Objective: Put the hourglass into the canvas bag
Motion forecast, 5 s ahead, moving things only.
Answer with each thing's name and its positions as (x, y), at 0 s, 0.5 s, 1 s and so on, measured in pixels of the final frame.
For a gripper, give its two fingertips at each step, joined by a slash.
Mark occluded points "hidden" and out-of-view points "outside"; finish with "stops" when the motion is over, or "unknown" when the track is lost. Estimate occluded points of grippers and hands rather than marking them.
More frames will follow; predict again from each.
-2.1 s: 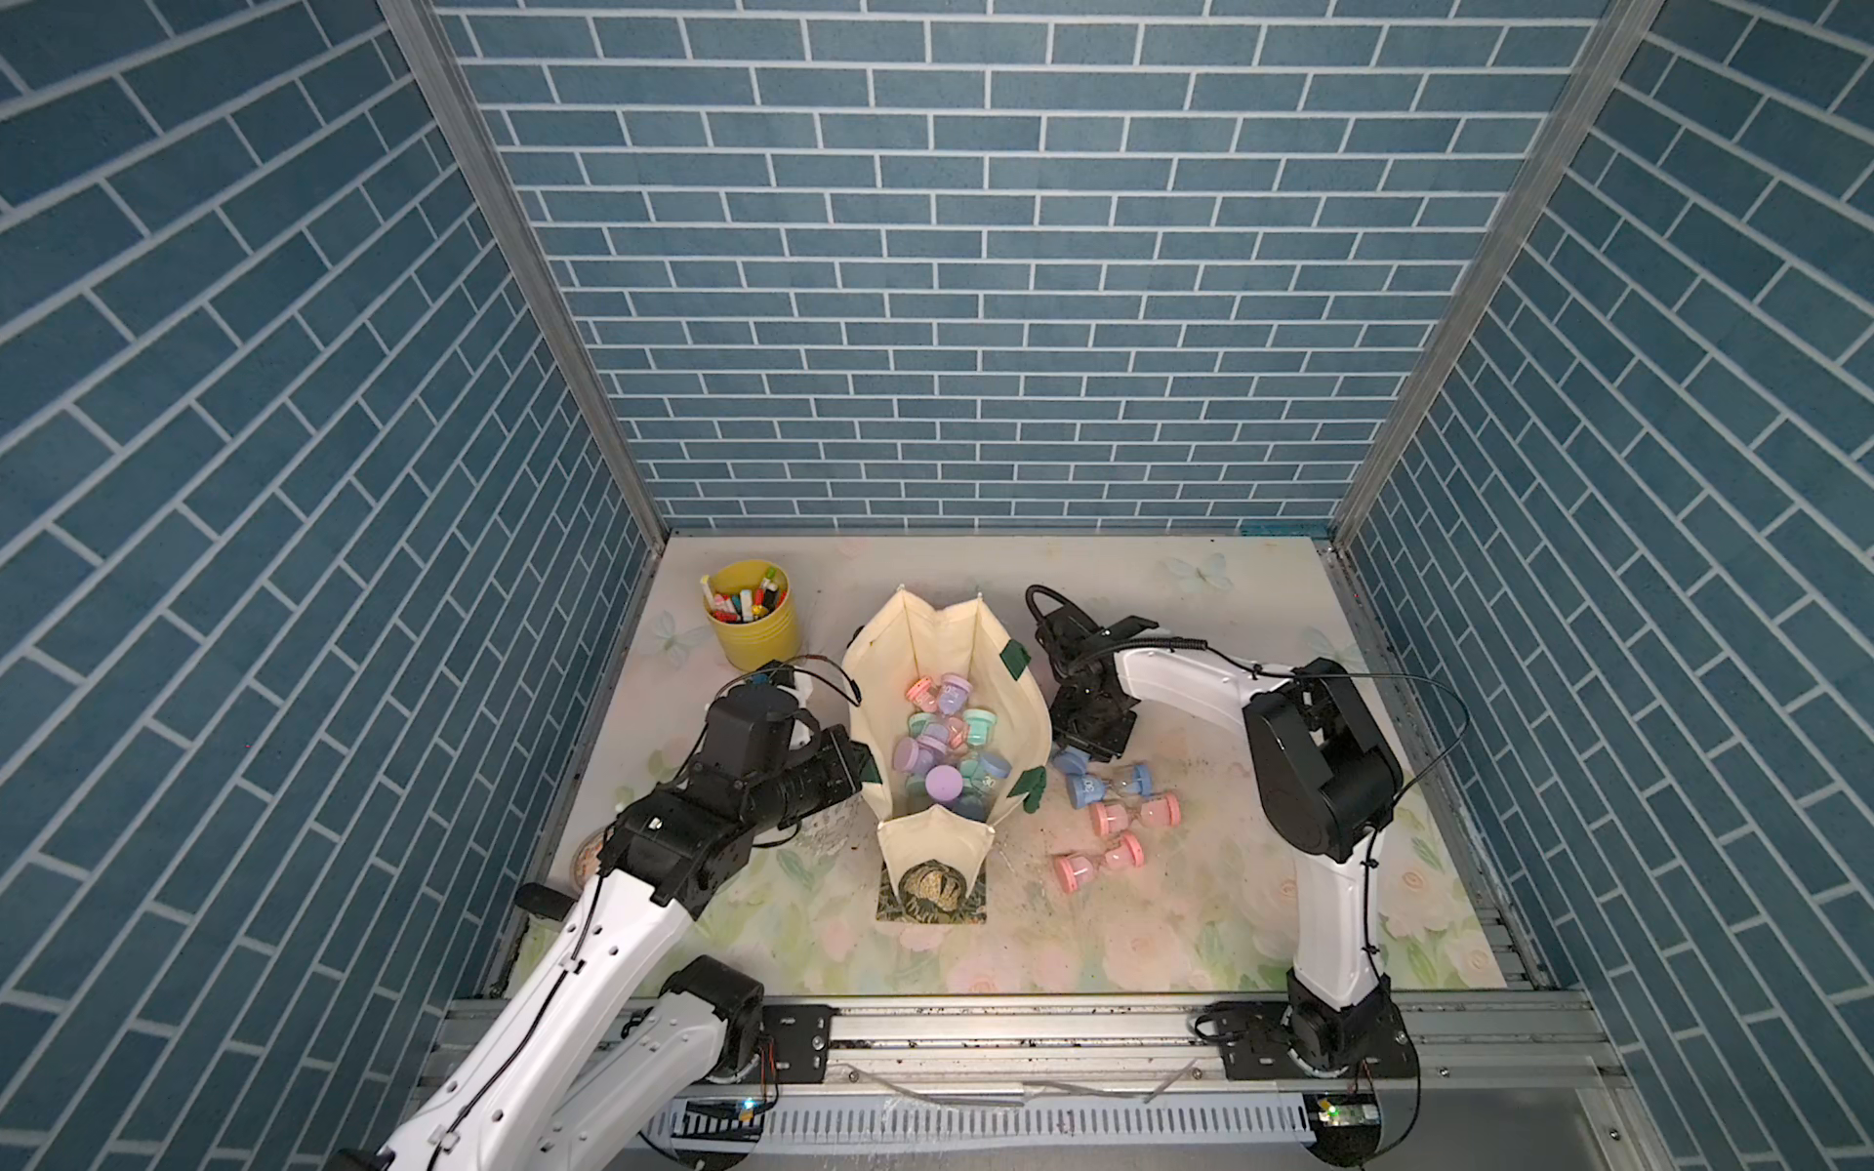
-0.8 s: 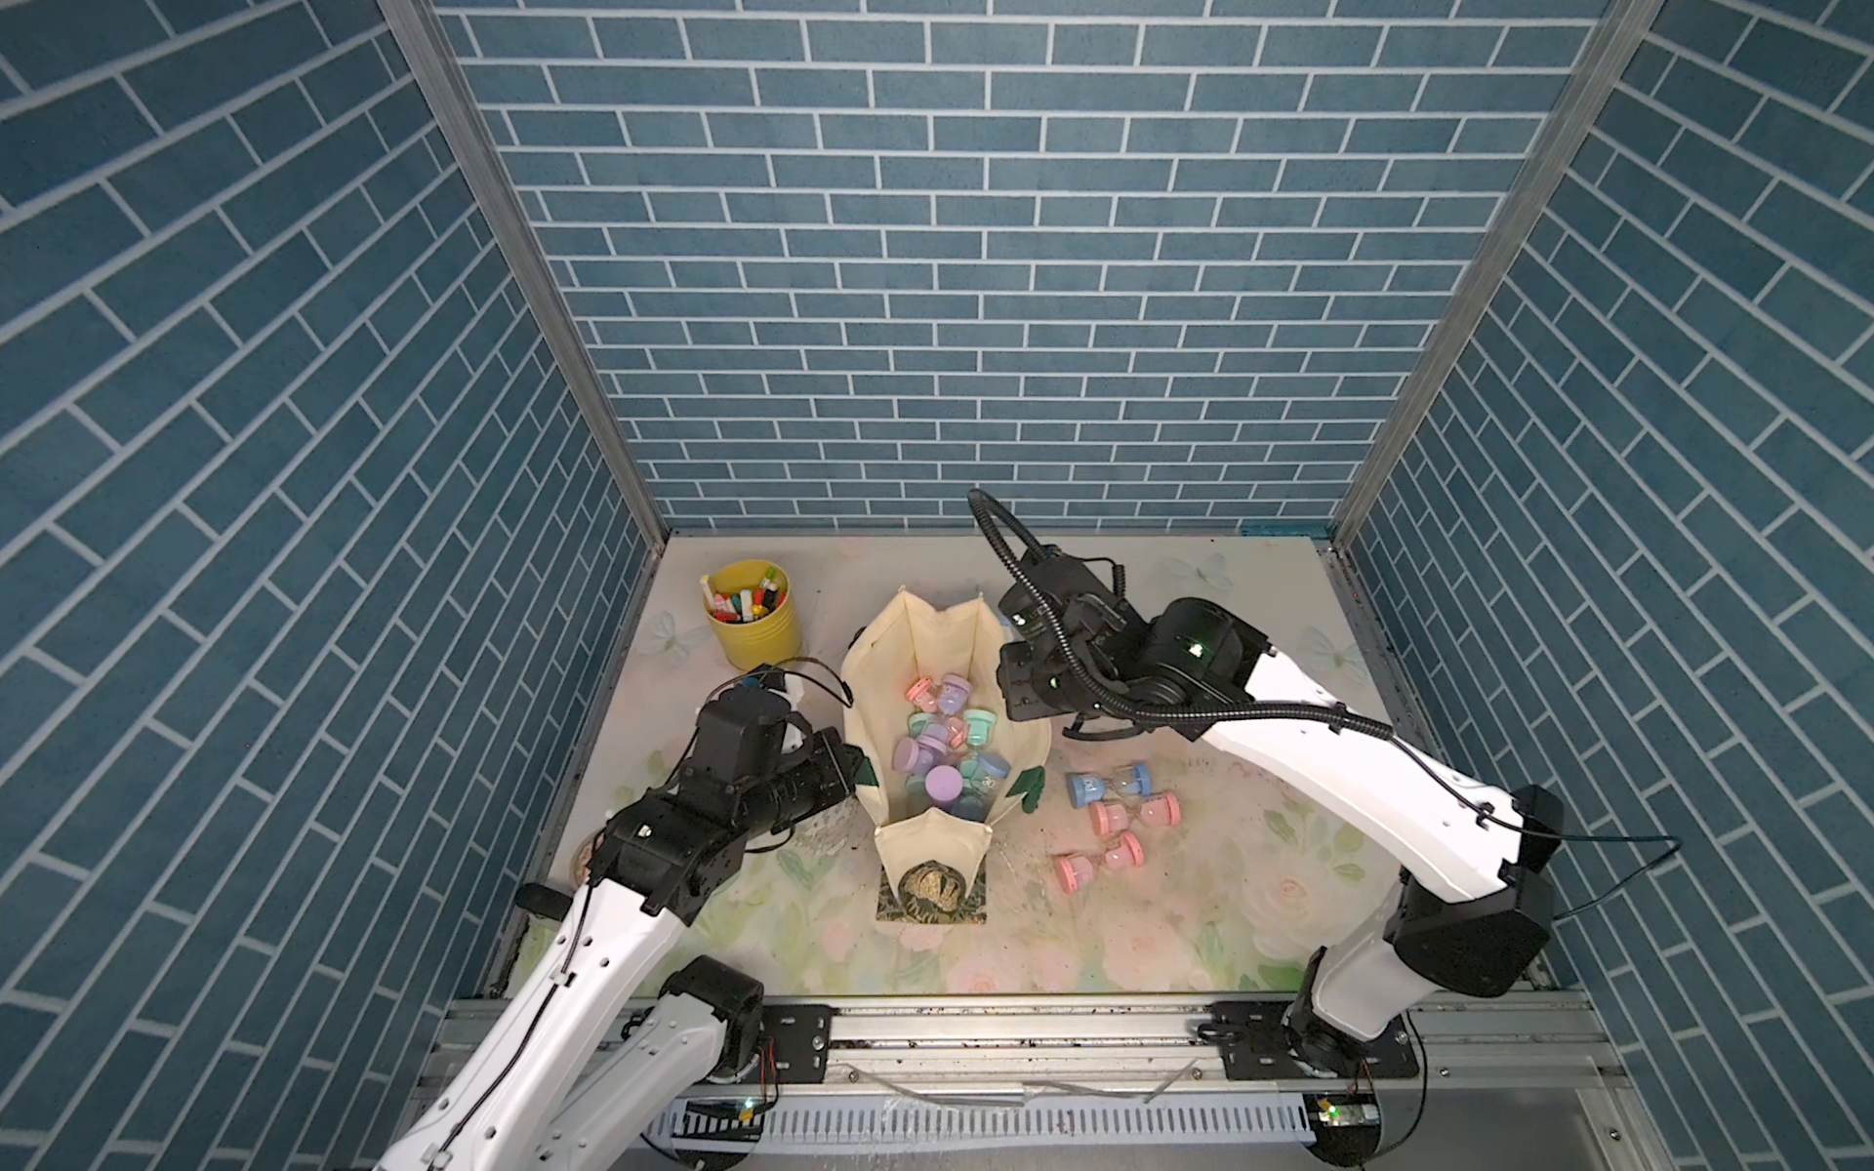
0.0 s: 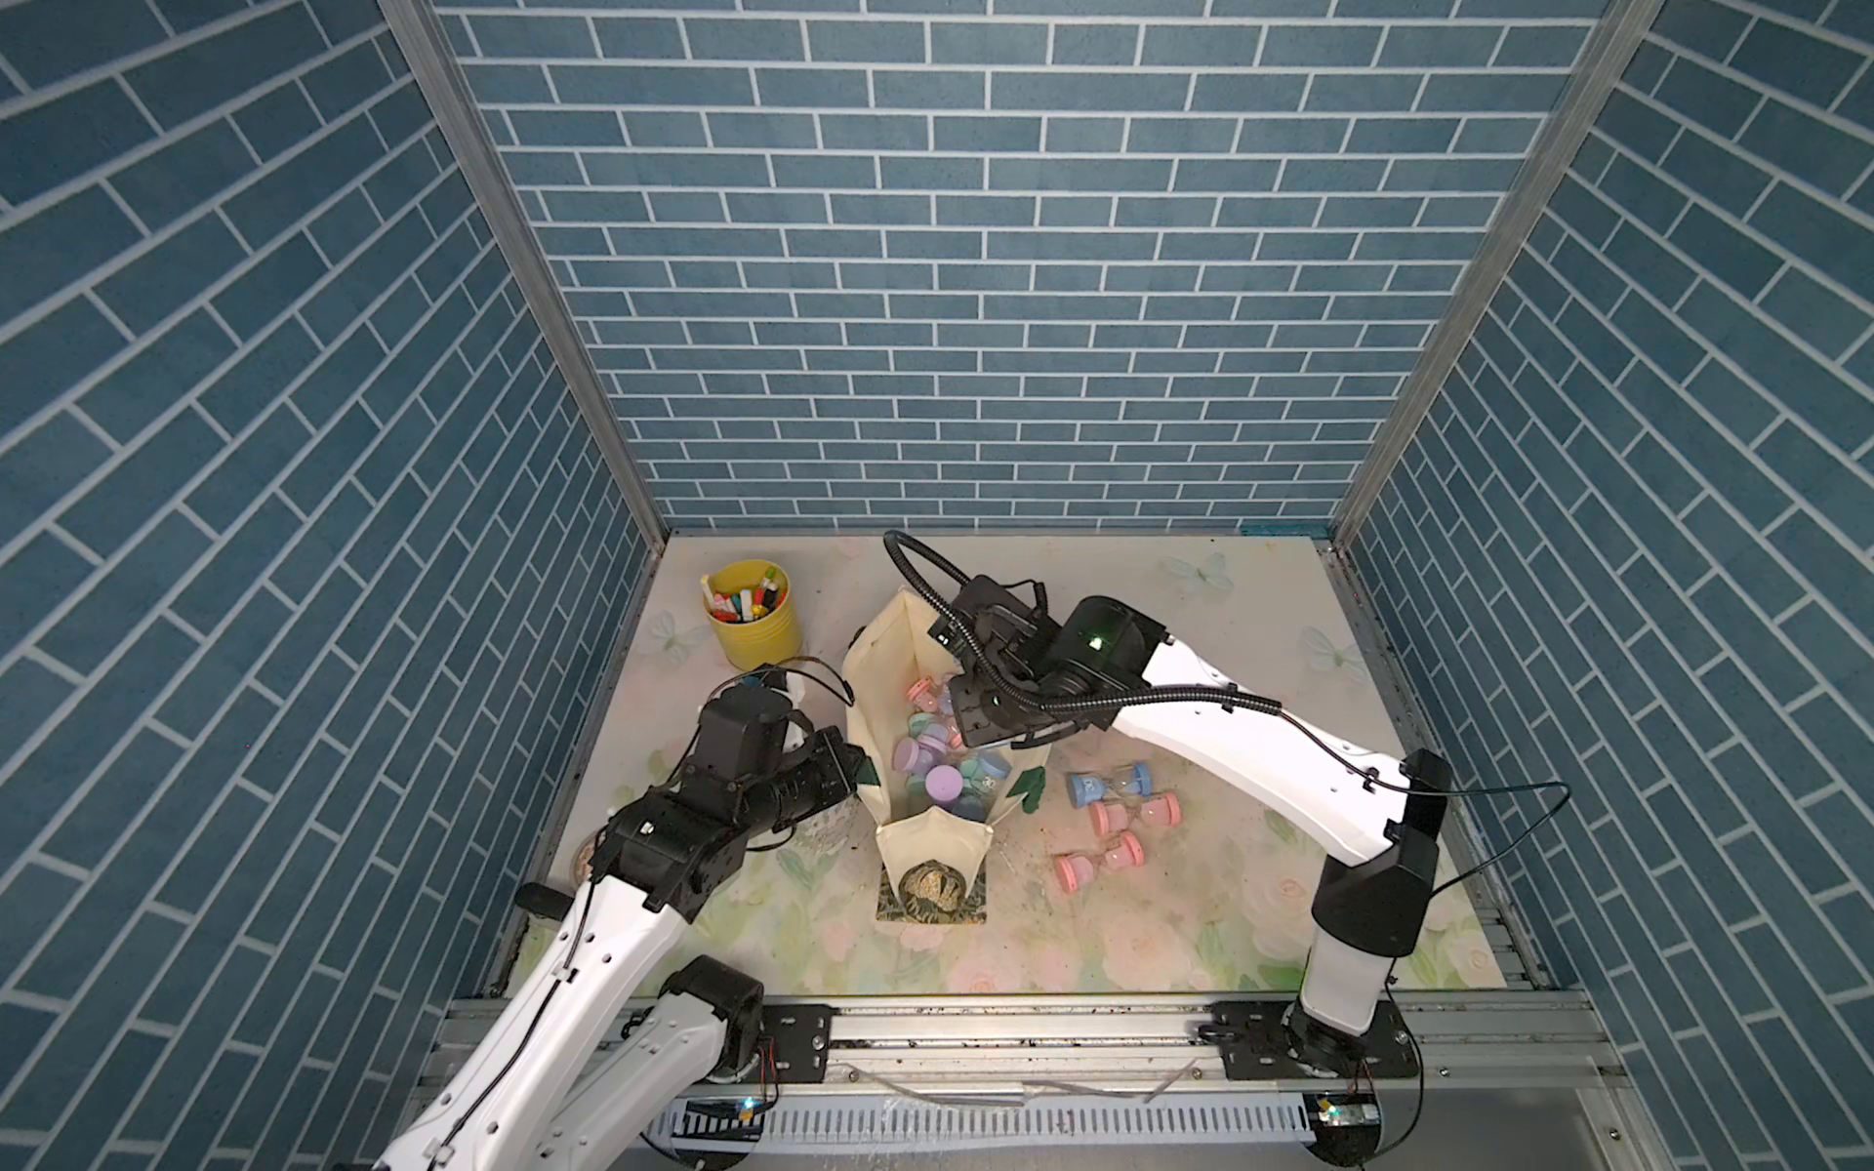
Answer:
blue hourglass: (981, 738) (975, 752) (975, 764) stops
right gripper: (966, 732)/(993, 726) (960, 744)/(987, 738) (960, 758)/(987, 752) (949, 752)/(995, 744) (1048, 743)/(1095, 744) (1097, 778)/(1142, 787) (1100, 828)/(1142, 846) (1080, 849)/(1119, 872) (1075, 854)/(1113, 878) (1080, 853)/(1109, 875) (1087, 845)/(1110, 864)

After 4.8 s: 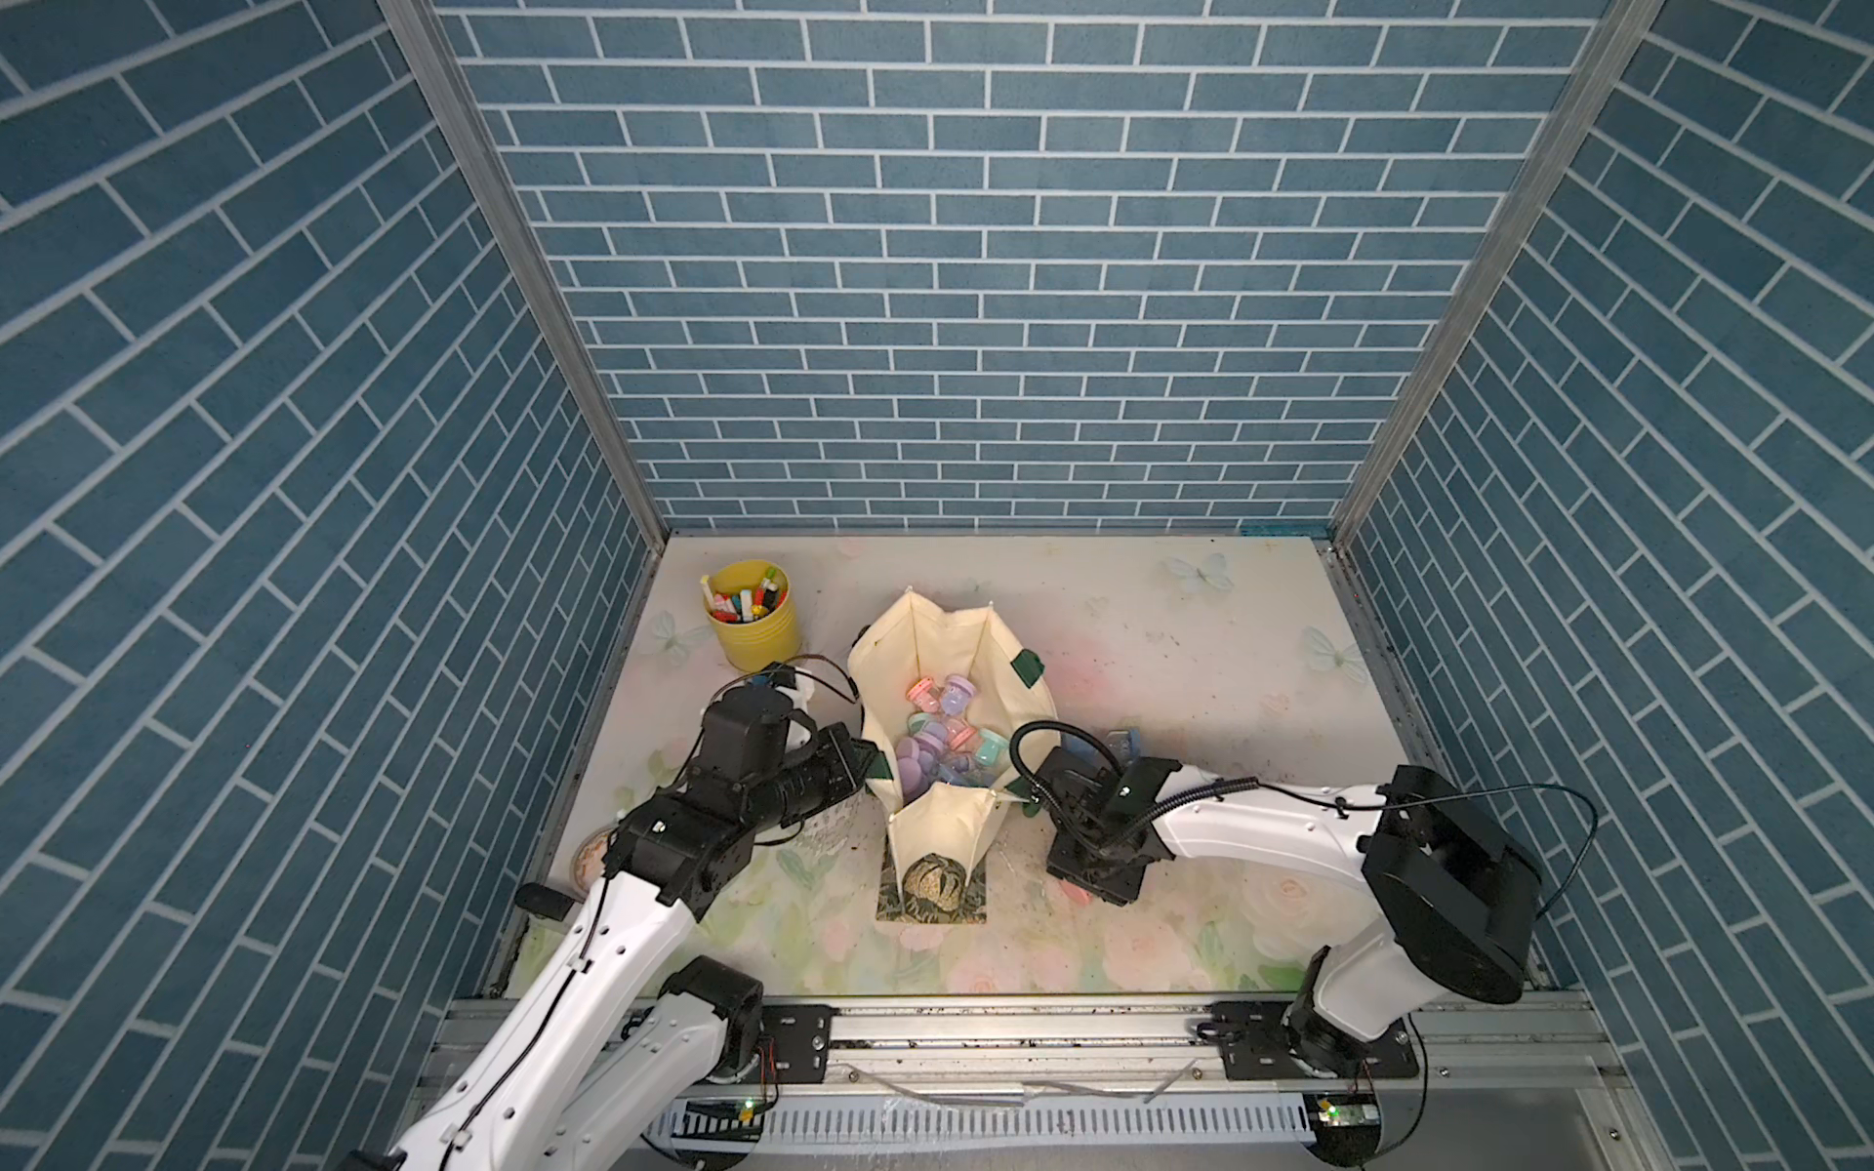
pink hourglass: (1095, 861) hidden hidden hidden hidden (946, 794) stops
right gripper: (1083, 852)/(1107, 872) (1092, 834)/(1116, 852) (1057, 769)/(1082, 780) (1013, 703)/(1040, 706) (975, 717)/(1001, 714) (954, 741)/(998, 736) (987, 732)/(1031, 729) (1133, 747)/(1177, 761) (1110, 782)/(1154, 799) (1108, 795)/(1152, 813) (1107, 808)/(1151, 826)

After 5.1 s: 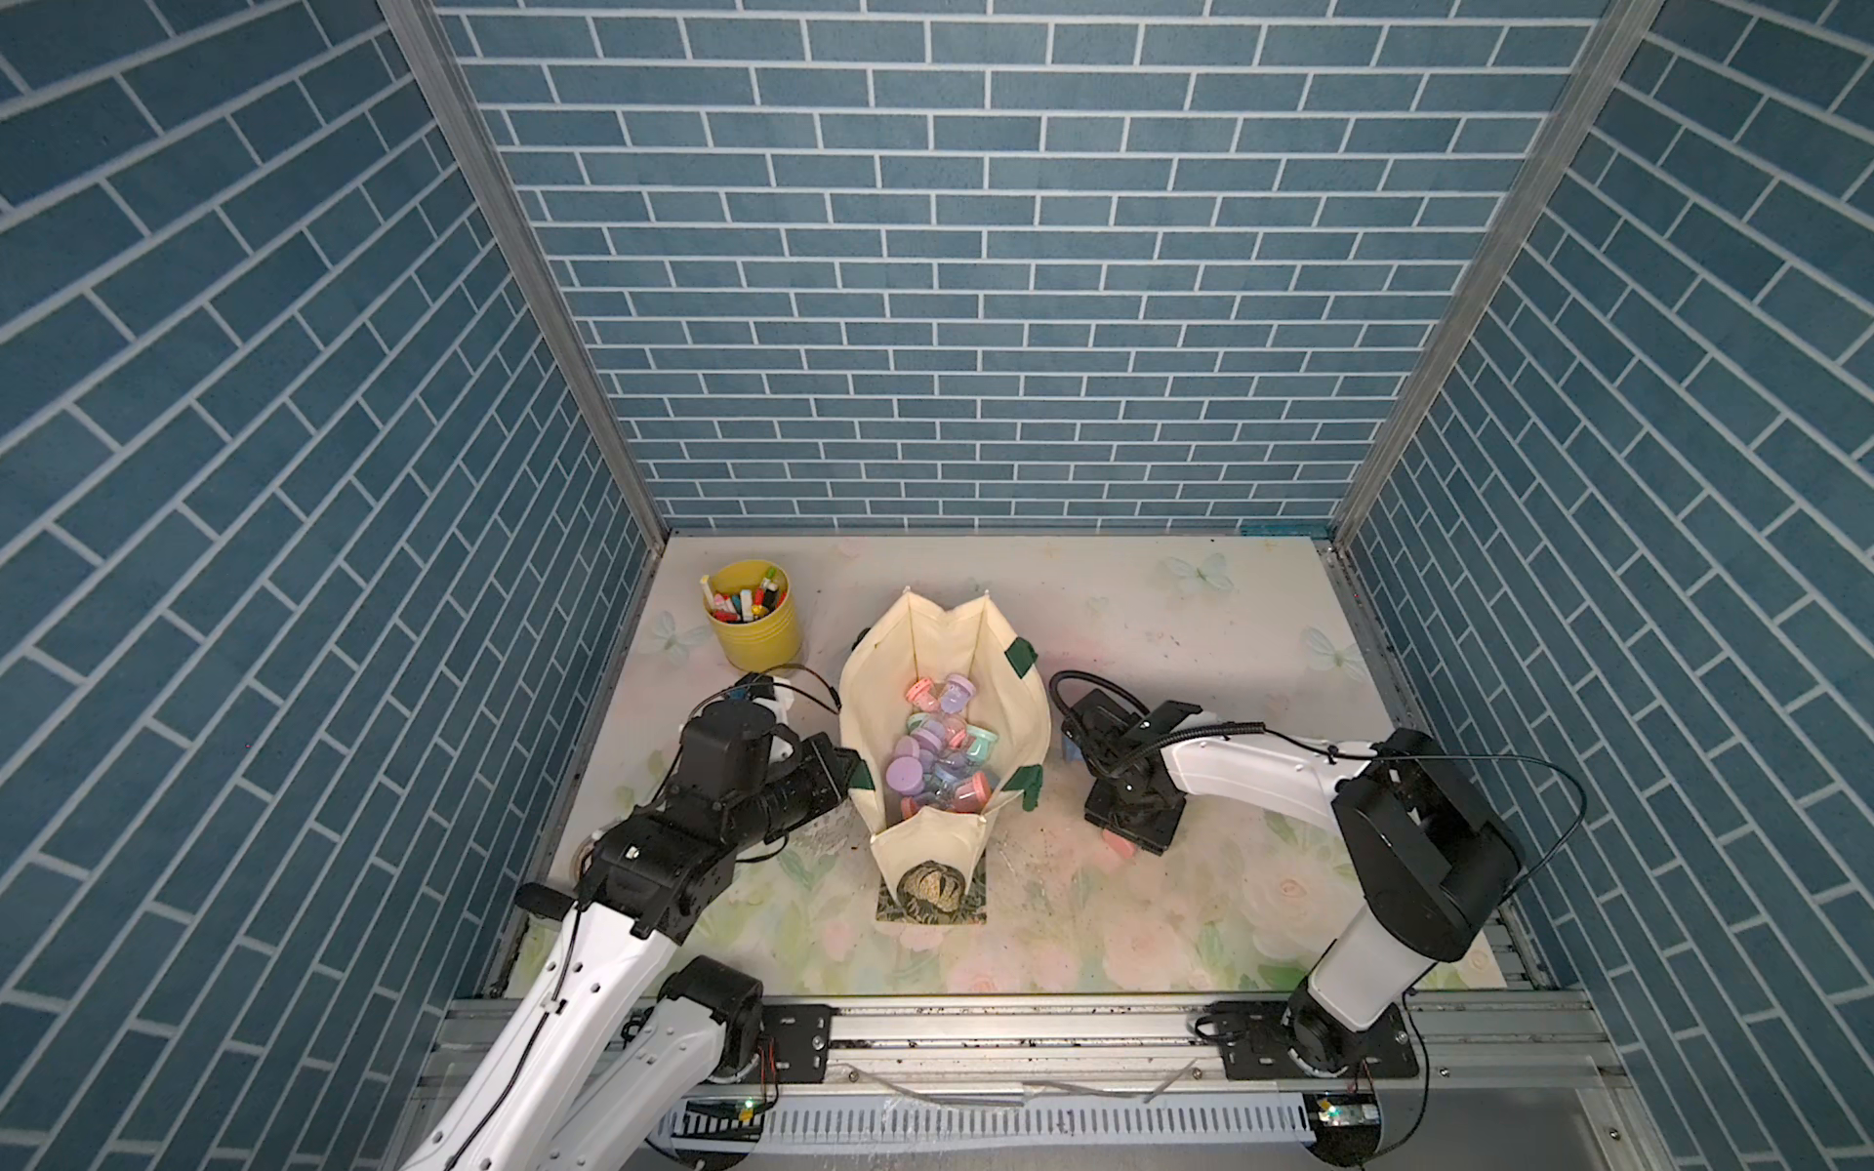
pink hourglass: (1130, 817) (1130, 819) (1153, 797) hidden (1013, 662) (981, 665) (949, 679) hidden hidden hidden hidden
right gripper: (1107, 811)/(1151, 828) (1116, 813)/(1146, 828) (1139, 791)/(1165, 806) (1117, 728)/(1143, 738) (1025, 691)/(1052, 686) (972, 682)/(998, 673) (940, 697)/(966, 688) (933, 728)/(959, 721) (925, 759)/(952, 755) (918, 786)/(947, 783) (916, 783)/(958, 782)

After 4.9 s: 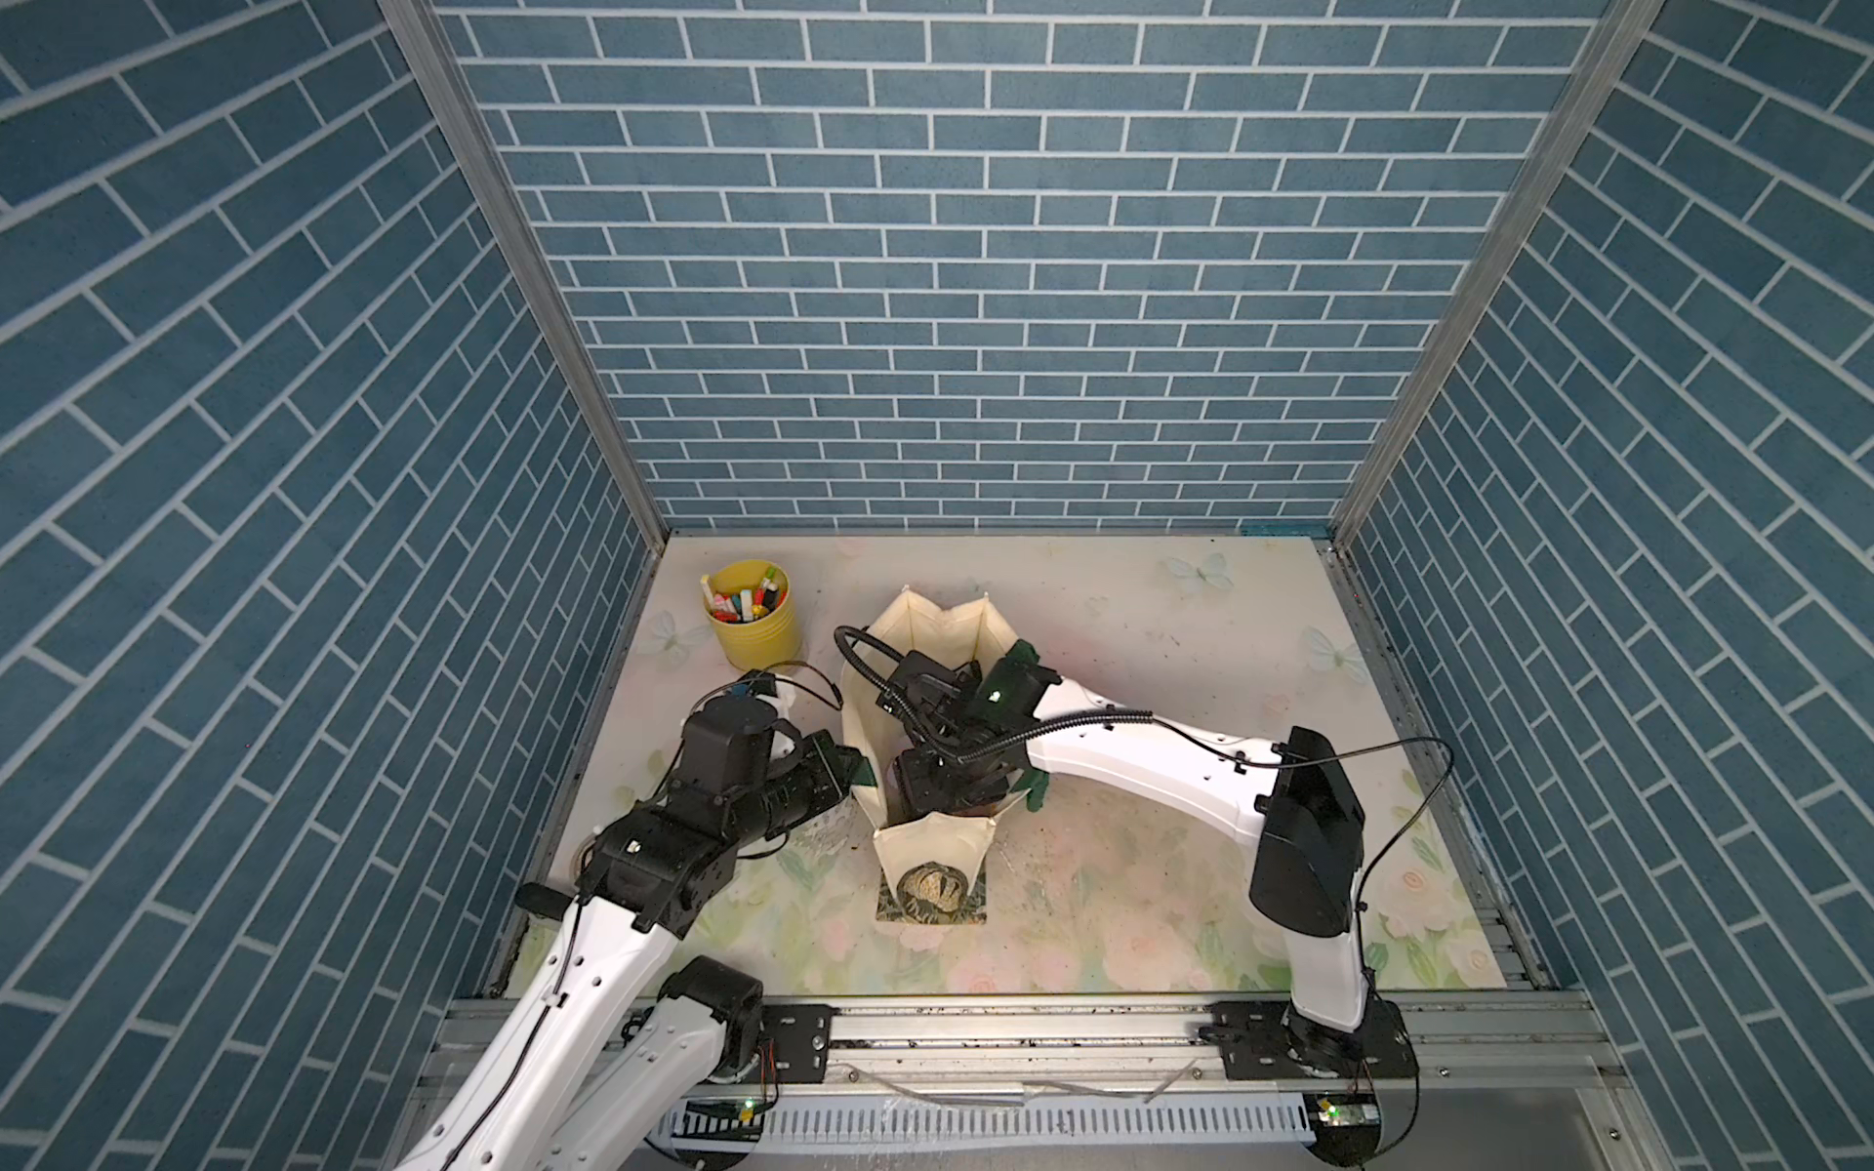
right gripper: (911, 790)/(952, 790) (962, 752)/(1006, 749) (1083, 720)/(1127, 728) (1113, 730)/(1157, 748) (1091, 732)/(1132, 755) (1084, 730)/(1125, 753) (1082, 733)/(1123, 756) (1088, 742)/(1126, 764) (1095, 749)/(1121, 764) (1101, 749)/(1127, 763) (1116, 747)/(1142, 761)

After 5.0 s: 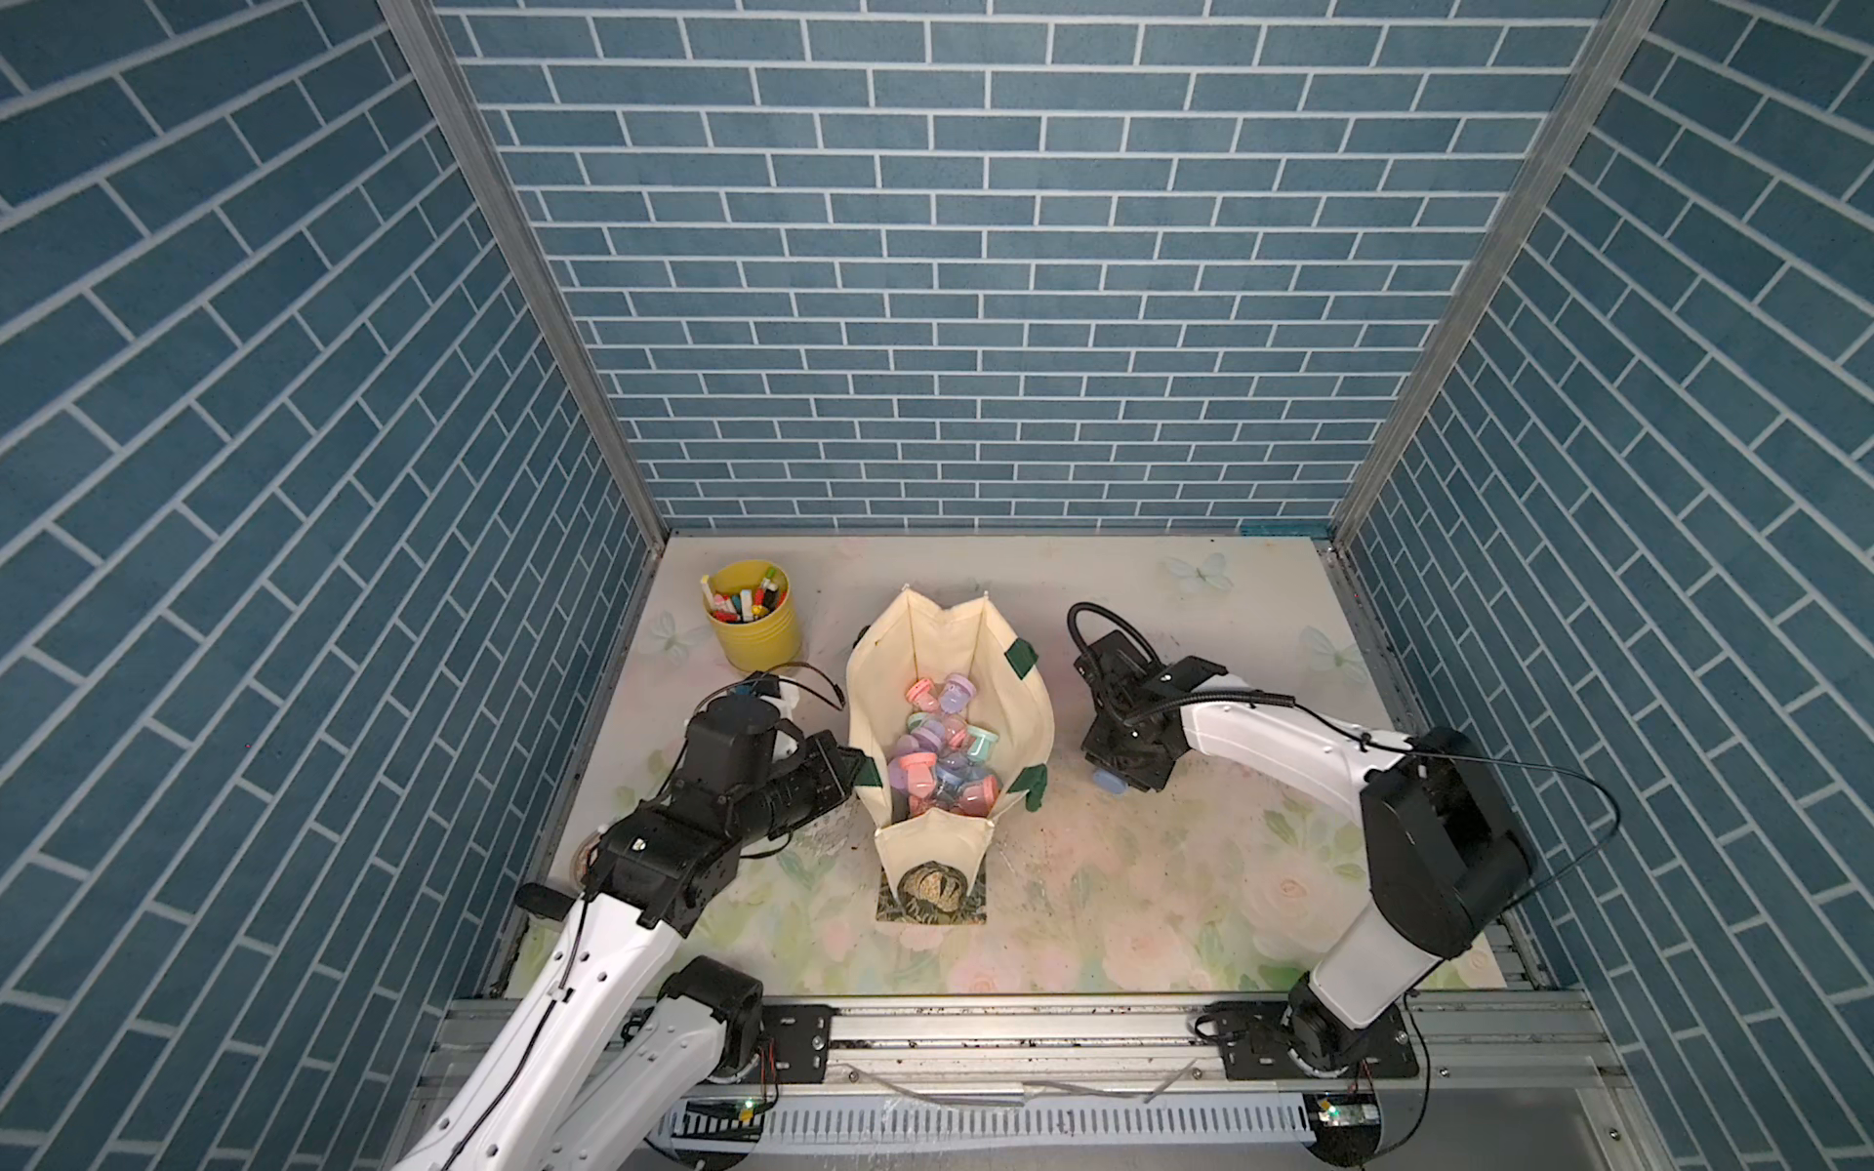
blue hourglass: (1127, 752) (1160, 726) hidden hidden (1012, 638) (969, 644) hidden hidden (966, 700) (959, 715) (955, 721)
right gripper: (1116, 747)/(1142, 761) (1143, 717)/(1170, 731) (1113, 698)/(1140, 706) (1059, 661)/(1085, 661) (998, 654)/(1025, 647) (953, 670)/(979, 662) (946, 688)/(972, 682) (948, 698)/(975, 691) (955, 700)/(981, 691) (945, 700)/(990, 693) (974, 684)/(1020, 680)

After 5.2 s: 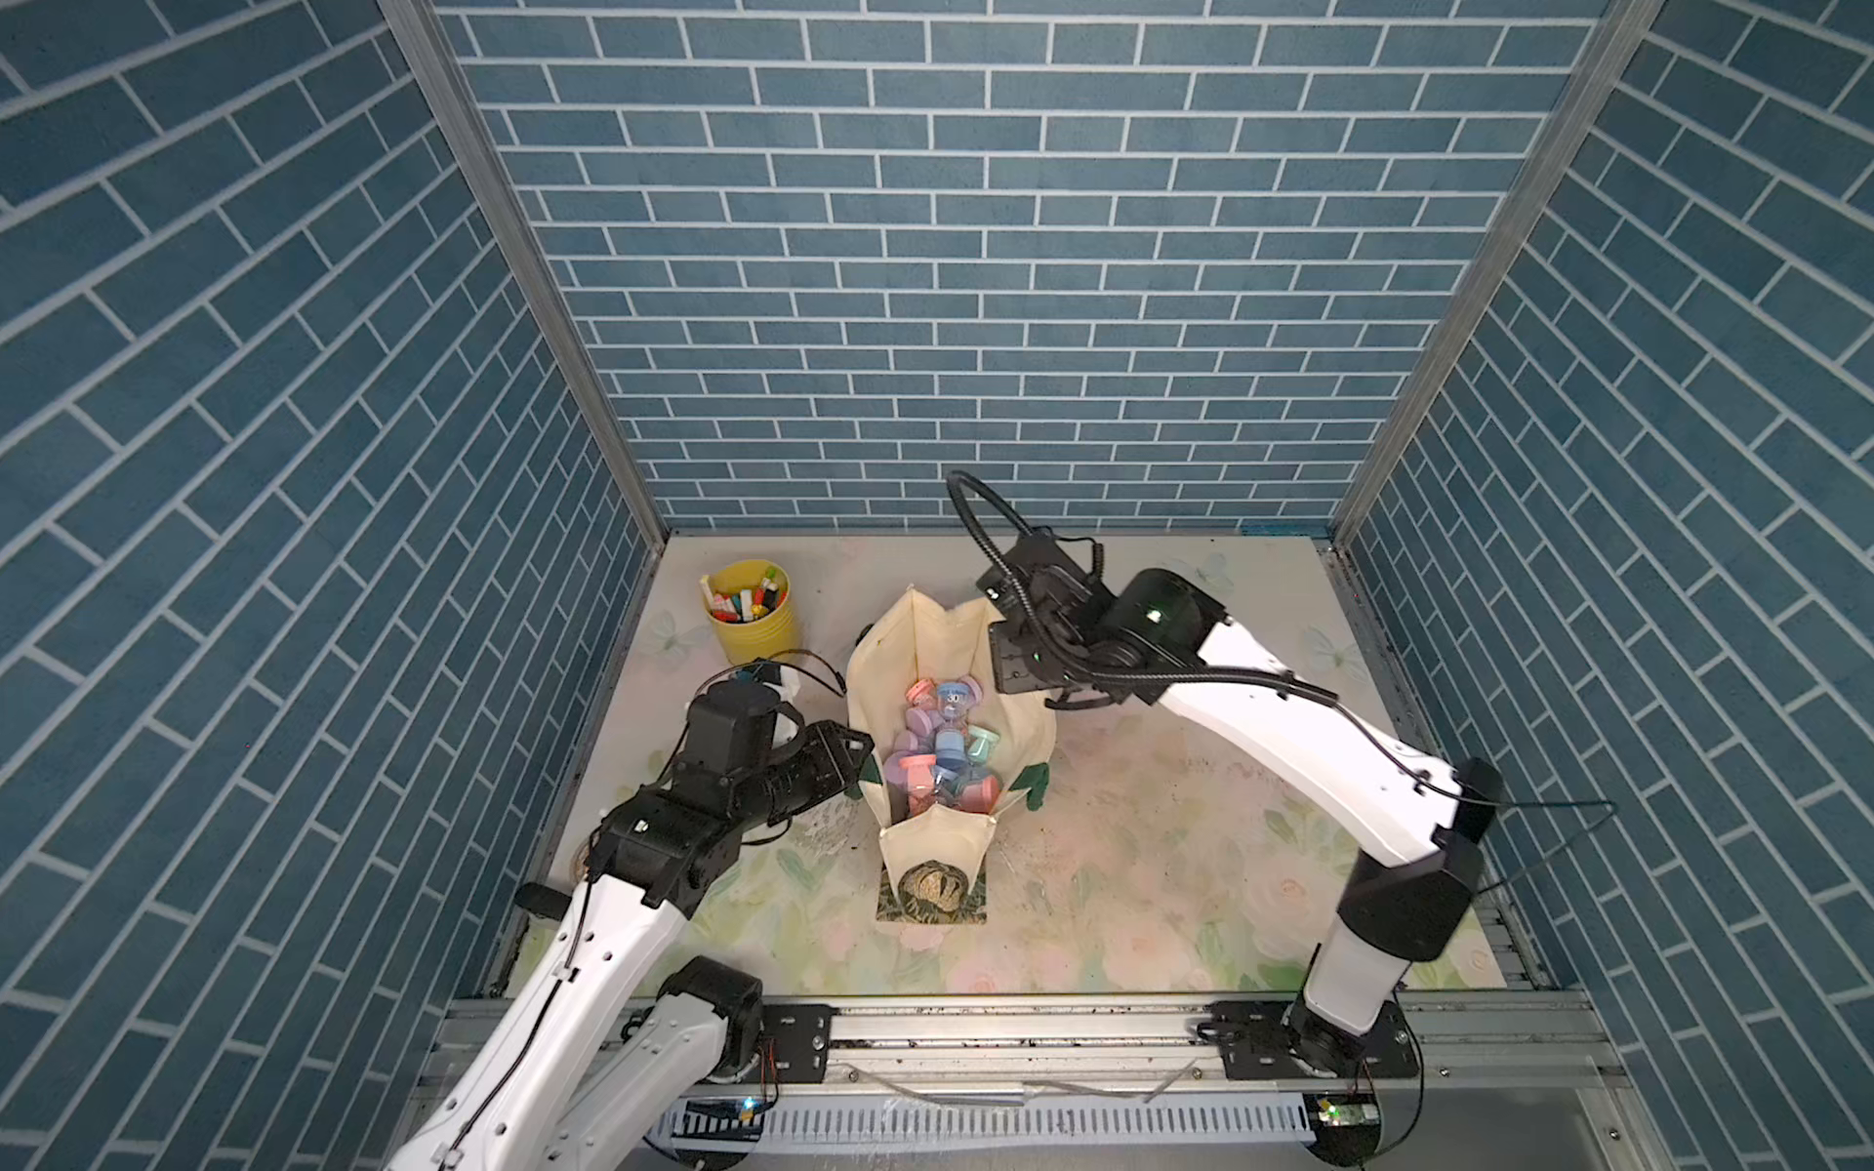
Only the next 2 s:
left gripper: (873, 741)/(867, 779) (815, 706)/(794, 747) (736, 737)/(679, 764) (762, 715)/(665, 739) (792, 701)/(689, 715)
right gripper: (995, 673)/(1040, 670) (1172, 714)/(1223, 717) (1298, 748)/(1365, 754) (1267, 725)/(1361, 742) (1256, 706)/(1353, 728)

